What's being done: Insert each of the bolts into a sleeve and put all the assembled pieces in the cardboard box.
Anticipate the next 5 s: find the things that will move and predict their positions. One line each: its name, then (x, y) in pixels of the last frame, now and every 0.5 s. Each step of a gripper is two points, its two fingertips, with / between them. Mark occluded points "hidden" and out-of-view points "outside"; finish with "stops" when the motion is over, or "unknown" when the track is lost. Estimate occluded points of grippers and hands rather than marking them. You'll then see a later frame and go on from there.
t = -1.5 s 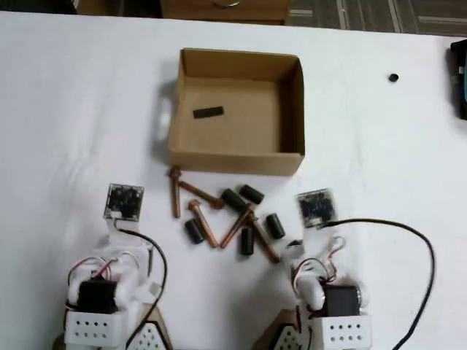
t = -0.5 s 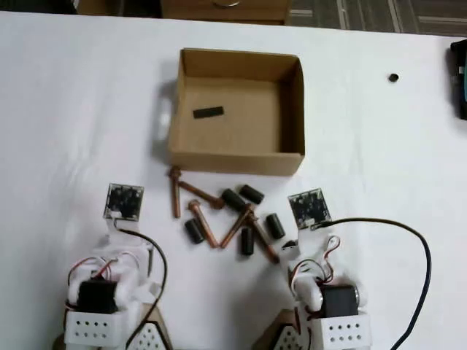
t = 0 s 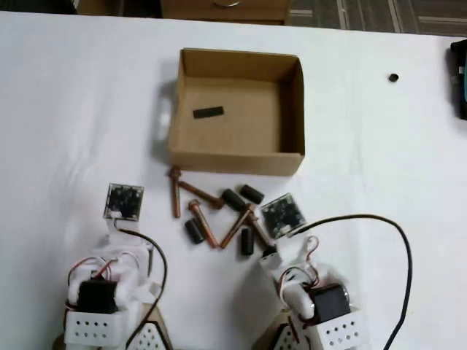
left gripper: (125, 238)/(134, 239) (126, 238)/(139, 240) (127, 238)/(144, 241) (121, 226)/(165, 228) (114, 217)/(159, 220) (114, 215)/(158, 219) (114, 213)/(157, 217) (119, 208)/(160, 212) (131, 198)/(170, 201) (143, 189)/(178, 192) (156, 185)/(183, 188)
right gripper: (266, 250)/(274, 246) (272, 235)/(281, 232) (279, 220)/(288, 217) (287, 227)/(312, 221) (263, 229)/(287, 221) (264, 229)/(285, 222) (264, 229)/(283, 223) (279, 226)/(296, 221) (314, 217)/(331, 216) (345, 211)/(361, 213) (353, 216)/(371, 219)

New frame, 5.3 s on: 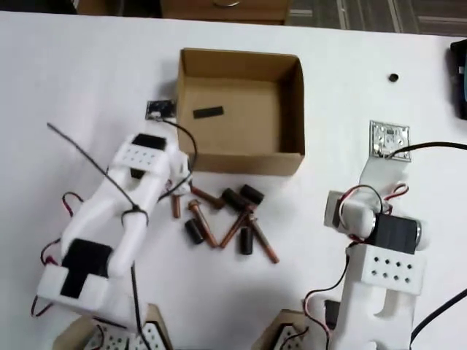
copper bolt: (175, 192) (175, 192) (175, 192) (162, 184) (159, 176) (165, 162) (166, 143) (173, 140) (184, 147) (191, 163) (198, 185)
black sleeve: hidden hidden hidden hidden (322, 187) (270, 194) (209, 198) (199, 194) (198, 192) (199, 194) (201, 197)
left gripper: (163, 187)/(190, 190) (166, 187)/(191, 190) (169, 186)/(184, 187) (157, 176)/(168, 177) (153, 161)/(165, 160) (158, 147)/(171, 146) (157, 129)/(171, 131) (162, 124)/(176, 125) (172, 133)/(187, 133) (181, 150)/(194, 151) (187, 172)/(206, 172)
right gripper: (353, 217)/(371, 219) (353, 217)/(371, 219) (353, 217)/(371, 219) (352, 215)/(370, 217) (327, 196)/(346, 196) (260, 191)/(278, 188) (200, 198)/(217, 191) (189, 196)/(205, 187) (188, 194)/(204, 185) (190, 196)/(206, 187) (192, 198)/(209, 190)

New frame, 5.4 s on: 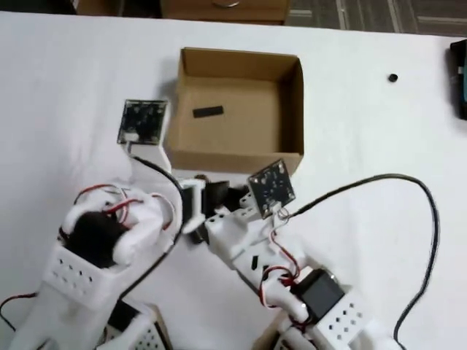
copper bolt: (207, 203) (236, 195) (266, 187) (280, 163) (289, 134) (287, 127) (282, 133) stops
black sleeve: (206, 198) (236, 190) (265, 182) hidden hidden hidden (282, 132) (283, 136) stops
left gripper: (188, 182)/(227, 183) (150, 164)/(184, 163) (112, 146)/(141, 143) (107, 167)/(135, 166) (110, 198)/(139, 199) (112, 210)/(141, 213) stops
right gripper: (197, 198)/(214, 190) (226, 187)/(243, 181) (255, 175)/(273, 173) (270, 154)/(287, 153) (281, 130)/(297, 129) (279, 125)/(295, 124) (275, 127)/(294, 125) (276, 118)/(301, 115) (275, 133)/(300, 127) (274, 191)/(295, 179) (265, 212)/(284, 197)

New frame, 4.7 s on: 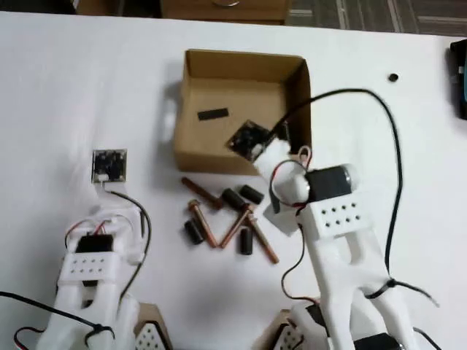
copper bolt: (237, 225) (237, 225) (237, 225) (233, 229) (233, 230) (231, 233) stops
left gripper: (112, 211)/(141, 214) (112, 211)/(141, 214) (112, 211)/(141, 214) (112, 211)/(141, 214) (112, 211)/(141, 214) (104, 203)/(134, 206) (120, 186)/(139, 199) (155, 161)/(160, 179) (185, 146)/(179, 168) (195, 170)/(187, 191) (202, 184)/(194, 201)
right gripper: (274, 214)/(293, 200) (259, 210)/(278, 195) (244, 205)/(262, 190) (244, 202)/(258, 189) (247, 200)/(258, 187) (252, 183)/(263, 171) (316, 160)/(333, 154) outside outside outside outside

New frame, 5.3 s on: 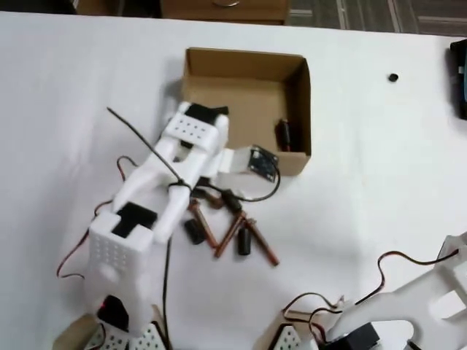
copper bolt: (203, 193) (204, 193) (204, 193) (198, 183) (162, 138) (128, 122) (114, 162) (120, 171) (161, 175) (175, 168) (183, 168)
black sleeve: hidden hidden hidden hidden hidden (312, 178) (245, 192) (203, 207) (196, 211) stops
black sleeve: (231, 201) (232, 201) (236, 199) (247, 194) (250, 192) (252, 191) (252, 191) hidden hidden hidden hidden
left gripper: (204, 184)/(197, 195) (206, 186)/(200, 196) (211, 190)/(205, 200) (203, 180)/(199, 189) (162, 134)/(168, 140) (122, 115)/(136, 118) (103, 153)/(119, 152) (110, 162)/(125, 159) (151, 166)/(165, 163) (166, 159)/(179, 157) (174, 158)/(187, 156)
right gripper: outside outside outside outside outside (301, 180)/(321, 179) (234, 196)/(254, 191) (193, 211)/(210, 203) (186, 219)/(202, 209) stops

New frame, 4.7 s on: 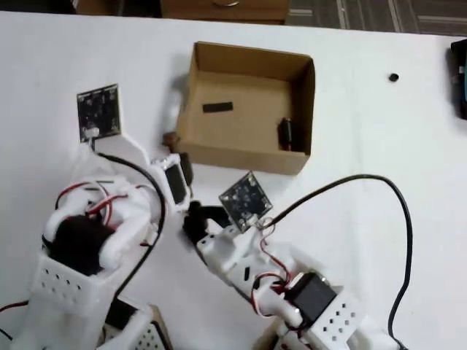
copper bolt: (180, 166) (185, 169) (189, 172) (191, 174) (190, 178) (190, 182) (195, 191) (218, 195) (261, 169) (280, 119) (274, 118)
black sleeve: (196, 211) (199, 210) (201, 208) (200, 210) (198, 213) (197, 208) (198, 202) (217, 191) (260, 165) hidden hidden
left gripper: (171, 157)/(185, 154) (176, 160)/(189, 158) (180, 162)/(194, 162) (181, 163)/(195, 163) (180, 167)/(194, 167) (180, 171)/(194, 171) (182, 175)/(203, 174) (164, 153)/(198, 151) (121, 162)/(142, 166) (126, 195)/(144, 200) (130, 203)/(149, 208)
right gripper: (187, 219)/(203, 209) (190, 216)/(206, 207) (192, 213)/(208, 205) (192, 215)/(207, 206) (190, 217)/(206, 208) (189, 211)/(205, 202) (191, 203)/(206, 194) (208, 191)/(225, 184) (249, 163)/(268, 159) (270, 114)/(288, 112) (266, 113)/(282, 111)

